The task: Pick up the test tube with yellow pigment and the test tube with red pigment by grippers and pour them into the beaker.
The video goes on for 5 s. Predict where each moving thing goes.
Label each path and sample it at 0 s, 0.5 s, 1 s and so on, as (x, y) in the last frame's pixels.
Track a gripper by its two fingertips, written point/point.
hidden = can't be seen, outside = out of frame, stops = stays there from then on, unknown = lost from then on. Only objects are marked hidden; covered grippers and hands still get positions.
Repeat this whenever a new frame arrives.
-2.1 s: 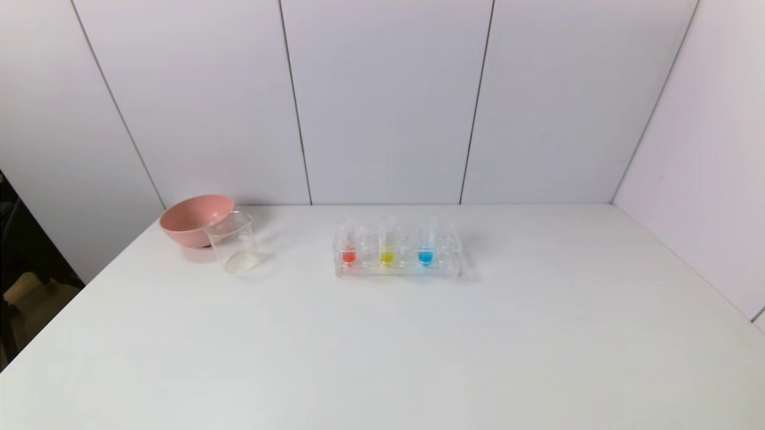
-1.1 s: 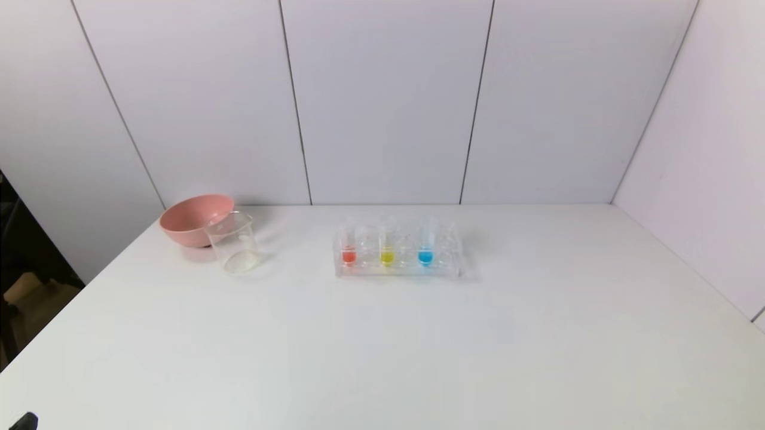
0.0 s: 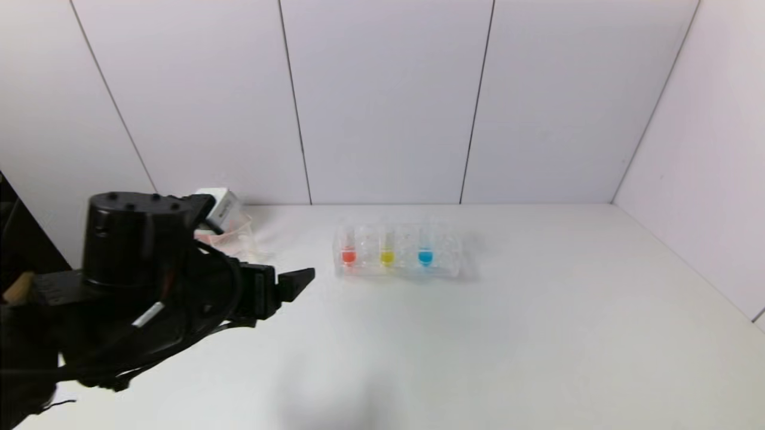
test tube with red pigment: (349, 242) (349, 242) hidden hidden hidden hidden hidden (289, 209) (171, 217) (149, 224) (155, 223)
robot's left gripper: (240, 267)/(300, 272) (296, 248)/(354, 251) (316, 234)/(368, 235) (321, 236)/(368, 238) (340, 234)/(353, 234) (341, 231)/(352, 231) (338, 202)/(350, 202) (297, 188)/(310, 189) (166, 203)/(178, 206) (138, 208)/(147, 212) (154, 200)/(161, 206)

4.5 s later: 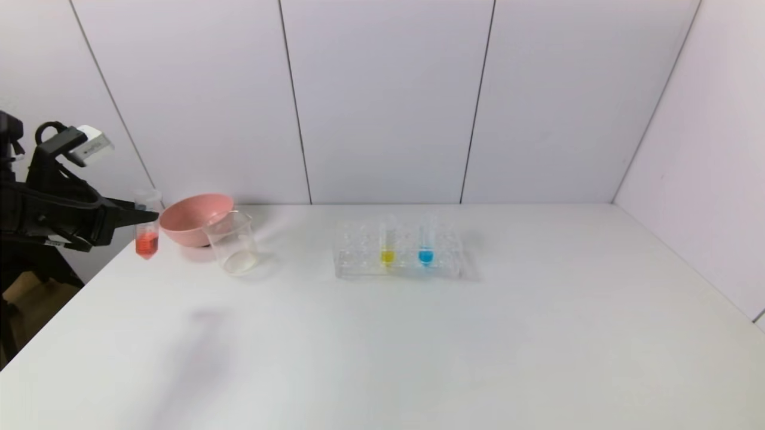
test tube with red pigment: (147, 225) (156, 223) (164, 221) (174, 221) (176, 222) (175, 224) (174, 224) (177, 223) (180, 221) (178, 217) (168, 210)
robot's left gripper: (139, 208)/(148, 213) (155, 200)/(162, 205) (160, 201)/(166, 208) (179, 206)/(183, 215) (181, 208)/(185, 218) (187, 211)/(190, 221) (181, 211)/(184, 222) (182, 205)/(184, 216) (179, 206)/(180, 217) (192, 207)/(193, 219) (168, 194)/(174, 204)

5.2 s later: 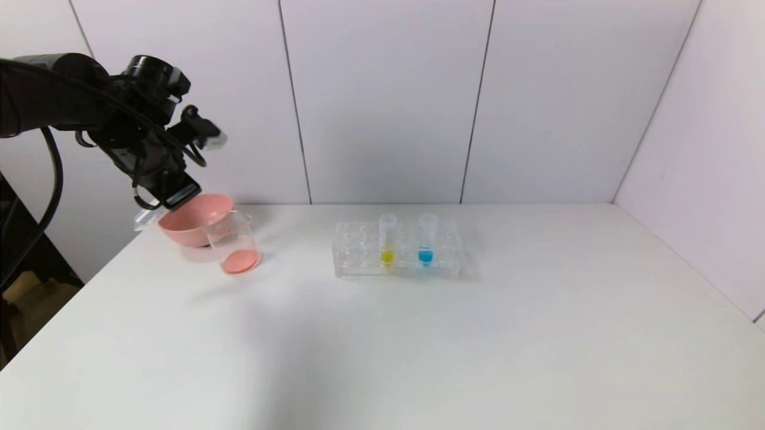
test tube with red pigment: (164, 207) (173, 202) (182, 202) (190, 205) (195, 214) (201, 223) (201, 223) hidden (201, 223) stops
robot's left gripper: (168, 185)/(178, 193) (167, 190)/(181, 192) (164, 166)/(177, 165) (175, 178)/(187, 177) (174, 183)/(194, 181) (152, 179)/(204, 173) (157, 173)/(213, 168) (237, 213)/(293, 221) (306, 239)/(368, 246) (343, 240)/(399, 241) (359, 237)/(411, 238)

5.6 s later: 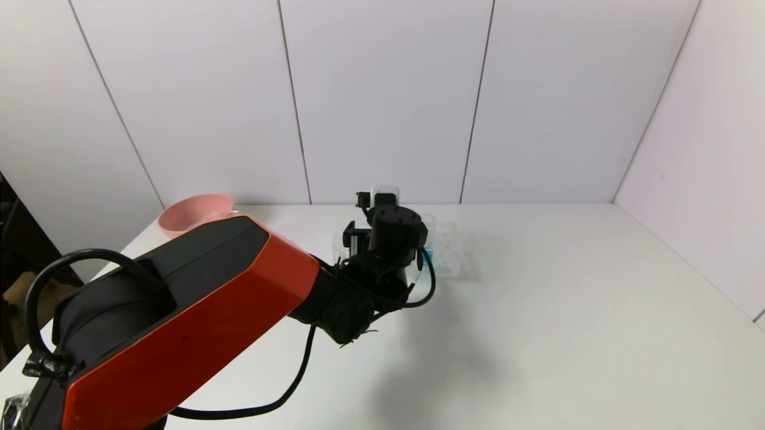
test tube with yellow pigment: hidden hidden hidden hidden (345, 199) (204, 192) (185, 201) (174, 212) (165, 221) stops
robot's left gripper: (358, 223)/(407, 224) (372, 223)/(395, 224) (380, 205)/(392, 206) (380, 180)/(393, 180) (340, 178)/(354, 181) (204, 167)/(216, 170) (155, 201)/(165, 207) (179, 200)/(187, 207) (177, 208)/(183, 217) (174, 210)/(178, 220) (186, 211)/(190, 222)

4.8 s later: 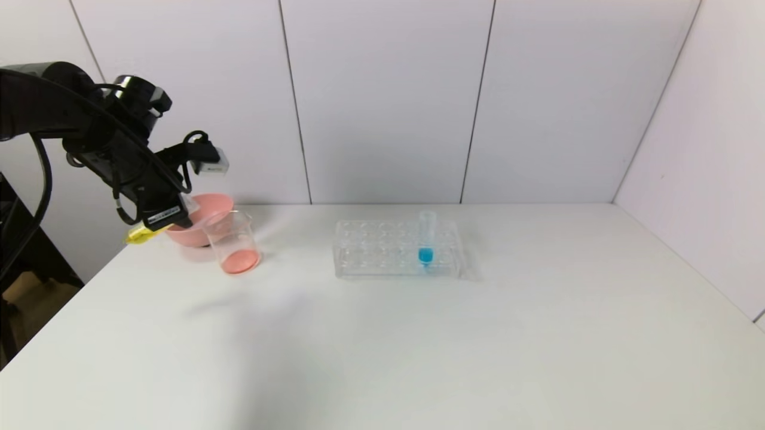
test tube with yellow pigment: (163, 222) (174, 223) (172, 221) (171, 217) (170, 213) (167, 211) (160, 214) (155, 210) (167, 186) (182, 177) (194, 187)
robot's left gripper: (183, 210)/(187, 220) (191, 211)/(194, 222) (189, 207)/(192, 219) (188, 209)/(190, 221) (183, 207)/(184, 219) (187, 203)/(188, 216) (175, 202)/(178, 214) (170, 196)/(181, 203) (157, 164)/(173, 164) (172, 156)/(185, 155) (181, 172)/(193, 170)

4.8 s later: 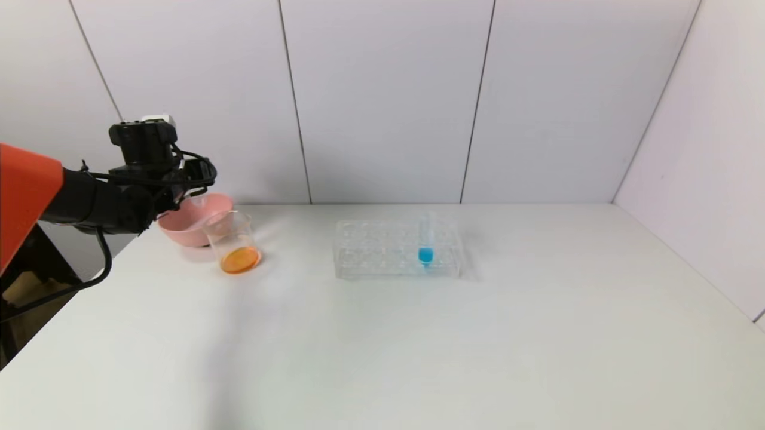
test tube with yellow pigment: (192, 183) (197, 193) (213, 209) stops
robot's left gripper: (182, 167)/(194, 165) (180, 176)/(193, 174) (165, 168)/(204, 163) (135, 146)/(192, 141) (14, 81)/(102, 81) outside outside outside outside stops

